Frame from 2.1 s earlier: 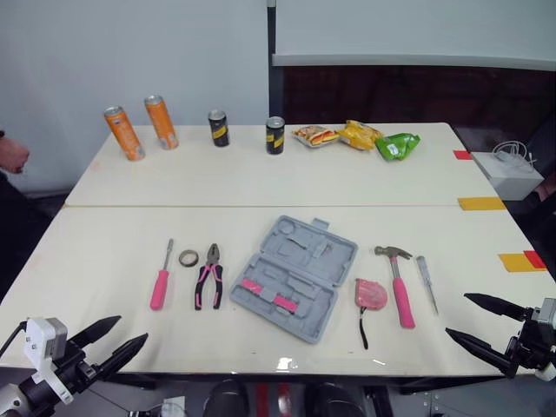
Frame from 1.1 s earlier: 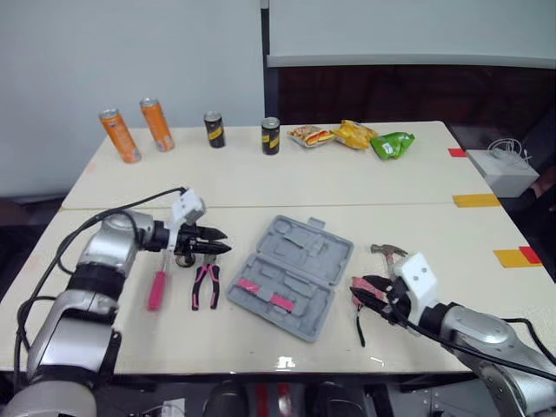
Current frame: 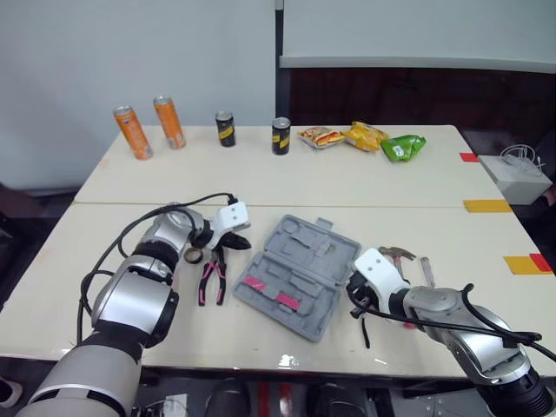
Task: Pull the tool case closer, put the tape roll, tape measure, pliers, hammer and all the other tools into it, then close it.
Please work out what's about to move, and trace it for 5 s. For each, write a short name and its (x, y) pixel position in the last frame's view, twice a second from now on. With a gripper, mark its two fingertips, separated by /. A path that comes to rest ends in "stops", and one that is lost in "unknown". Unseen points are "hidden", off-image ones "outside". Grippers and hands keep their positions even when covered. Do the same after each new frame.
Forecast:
gray tool case: (298, 277) (301, 278) (295, 284) (295, 301) (298, 314) (298, 321) (298, 324) (298, 325) (299, 326) stops
left gripper: (252, 246)/(249, 248) (261, 253)/(258, 255) (258, 268)/(255, 269) (254, 289)/(252, 290) (255, 305)/(253, 306) (254, 312)/(252, 314) (254, 315)/(251, 317) (254, 317)/(251, 319) (249, 312)/(247, 314) (217, 285)/(222, 291) (168, 284)/(184, 299)
right gripper: (349, 285)/(347, 288) (340, 283)/(337, 286) (337, 280)/(335, 283) (339, 293)/(337, 296) (342, 304)/(339, 306) (342, 311)/(340, 313) (343, 314)/(340, 316) (343, 315)/(341, 317) (348, 312)/(345, 315) (375, 298)/(370, 305) (414, 284)/(401, 310)

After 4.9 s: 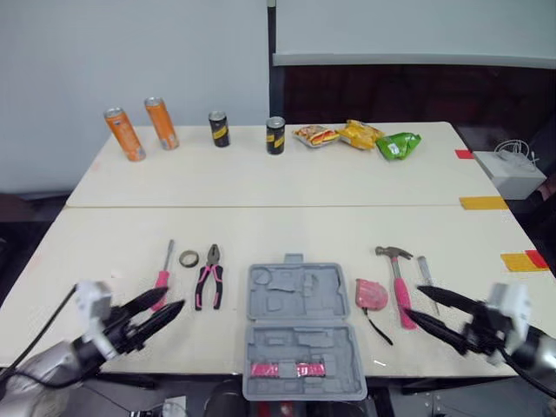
dark tape roll: (189, 258) (188, 259) (187, 259) (187, 260) (187, 259) (191, 256) (190, 251) (195, 248) (225, 259) (254, 269) (266, 274)
left gripper: (169, 288)/(185, 301) (166, 271)/(180, 292) (163, 254)/(174, 283) (161, 237)/(169, 275) (181, 244)/(178, 268) (190, 251)/(185, 269) (192, 248)/(186, 261) (197, 245)/(192, 257) (226, 255)/(222, 267) (256, 265)/(251, 277) (268, 269)/(263, 282)
right gripper: (417, 288)/(404, 311) (400, 272)/(389, 304) (382, 257)/(373, 297) (365, 242)/(358, 290) (353, 249)/(348, 296) (355, 254)/(350, 300) (358, 257)/(351, 303) (365, 260)/(356, 306) (374, 264)/(363, 310) (384, 268)/(369, 314) (386, 271)/(371, 317)

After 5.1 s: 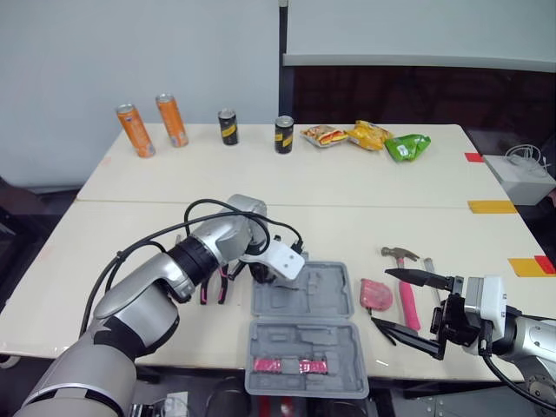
dark tape roll: (267, 275) (267, 274) (266, 274) (266, 275) (267, 275) (266, 276) (264, 278) (261, 280) (258, 281) stops
pink tape measure: (376, 295) (376, 295) (376, 295) (376, 295) (376, 296) (376, 296) (374, 297) (372, 297) (368, 296) (365, 295) (361, 289)
pink and black pliers: (215, 273) (215, 273) (215, 273) (216, 273) (216, 274) (215, 275) (213, 277) (210, 279) (207, 281) stops
left gripper: (268, 269)/(263, 282) (272, 267)/(268, 281) (260, 255)/(261, 273) (267, 256)/(271, 269) (272, 264)/(274, 275) (242, 281)/(250, 293) (191, 300)/(210, 314) (157, 312)/(182, 332) (191, 296)/(204, 333) (225, 280)/(225, 334) (249, 301)/(253, 375)
right gripper: (385, 271)/(371, 318) (385, 273)/(371, 320) (381, 273)/(367, 320) (380, 273)/(365, 318) (381, 273)/(366, 317) (394, 283)/(376, 323) (414, 297)/(394, 333) (425, 310)/(403, 339) (399, 312)/(379, 332) (373, 315)/(354, 325) (360, 310)/(349, 315)

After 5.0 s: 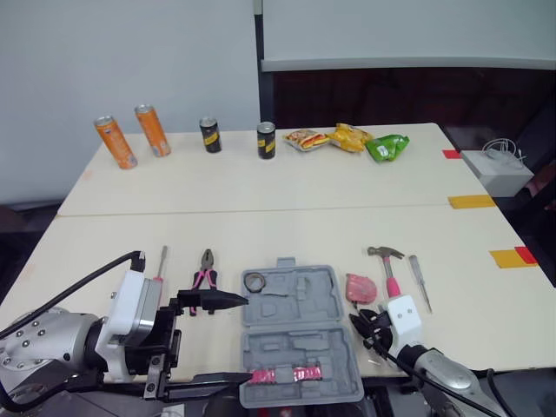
pink tape measure: (361, 289) (360, 289) (361, 307) (363, 321) (364, 328) (364, 329) (364, 328) (364, 327) (362, 326) (362, 325) (358, 318)
left gripper: (249, 301)/(253, 375) (246, 293)/(254, 361) (244, 299)/(250, 370) (242, 302)/(248, 374) (242, 299)/(248, 370) (237, 293)/(244, 358) (231, 287)/(238, 344) (225, 281)/(231, 330) (224, 288)/(230, 336) (226, 289)/(232, 339) (220, 289)/(227, 338)
right gripper: (360, 310)/(349, 315) (355, 307)/(344, 312) (366, 329)/(359, 333) (377, 342)/(370, 349) (389, 339)/(377, 360) (381, 328)/(374, 356) (367, 315)/(368, 349) (353, 302)/(363, 341) (351, 304)/(363, 344) (353, 307)/(363, 345) (351, 303)/(357, 335)

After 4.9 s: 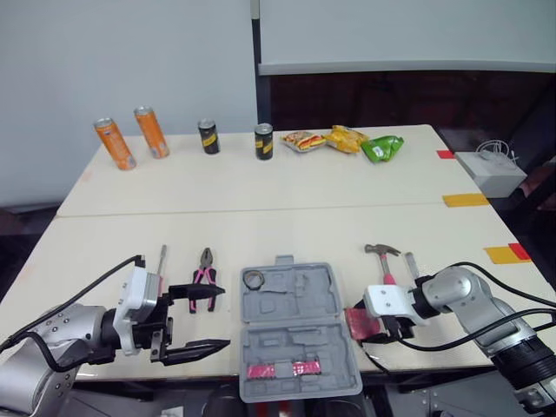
pink tape measure: (362, 323) (341, 295) (324, 278) (314, 277) (310, 276) stops
left gripper: (225, 291)/(231, 341) (199, 280)/(210, 325) (181, 277)/(195, 319) (176, 287)/(190, 330) (174, 291)/(187, 335) (177, 288)/(190, 331) (182, 284)/(195, 327) (180, 284)/(196, 324) (175, 287)/(193, 322) (170, 291)/(190, 320) (160, 300)/(182, 324)
right gripper: (354, 308)/(361, 341) (340, 282)/(339, 312) (327, 266)/(321, 294) (315, 264)/(311, 291) (308, 256)/(310, 290) (303, 254)/(298, 280) (303, 259)/(298, 277) (316, 266)/(311, 281) (336, 273)/(329, 290) (357, 280)/(347, 298) (387, 288)/(373, 311)

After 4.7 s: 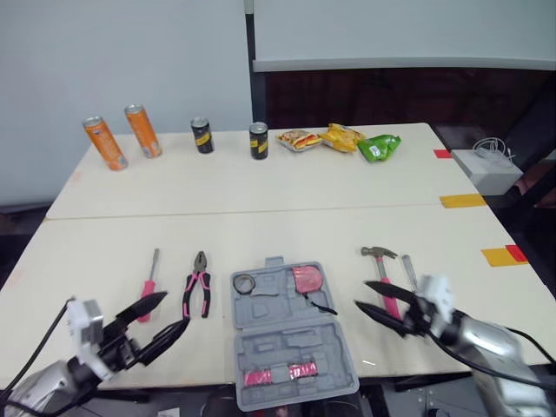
pink and black pliers: (198, 286) (201, 285) (203, 285) (201, 284) (201, 283) (201, 282) (202, 282) (200, 283) (194, 286) (209, 279) (230, 269)
left gripper: (168, 292)/(189, 319) (154, 305)/(177, 328) (151, 305)/(175, 328) (175, 278)/(197, 305) (178, 270)/(208, 282) (181, 271)/(212, 272) (187, 274)/(219, 275) (189, 277)/(218, 278) (186, 279)/(208, 280) (205, 270)/(218, 278) (231, 259)/(234, 275)
right gripper: (365, 282)/(354, 301) (402, 291)/(386, 318) (419, 286)/(400, 320) (371, 255)/(359, 291) (351, 248)/(347, 289) (353, 244)/(352, 288) (358, 240)/(356, 285) (359, 240)/(357, 286) (358, 242)/(358, 290) (330, 242)/(328, 288) (295, 241)/(291, 284)

